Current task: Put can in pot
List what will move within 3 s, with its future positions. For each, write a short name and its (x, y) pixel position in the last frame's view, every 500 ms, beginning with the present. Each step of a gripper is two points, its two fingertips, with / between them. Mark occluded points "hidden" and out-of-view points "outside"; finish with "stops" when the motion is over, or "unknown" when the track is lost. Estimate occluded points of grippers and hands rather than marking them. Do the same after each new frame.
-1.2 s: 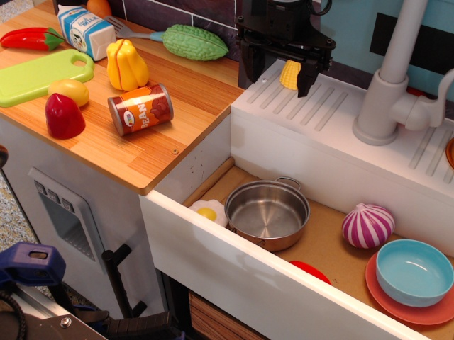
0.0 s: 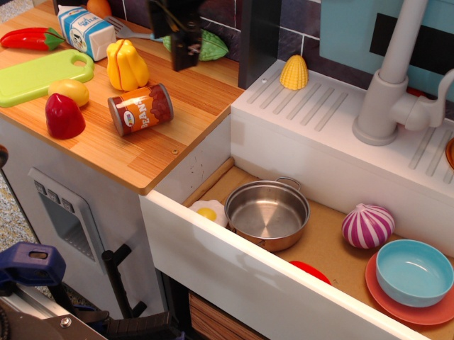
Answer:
orange can of beans: (140, 110) (140, 110) (141, 110) (166, 126) (208, 151) (250, 176) (275, 191)
black robot gripper: (160, 40)/(187, 69) (135, 66)/(161, 95) (133, 90)/(158, 118) (160, 113)/(188, 139) (198, 140)/(233, 162) (236, 167)/(277, 184) (259, 183)/(304, 198)

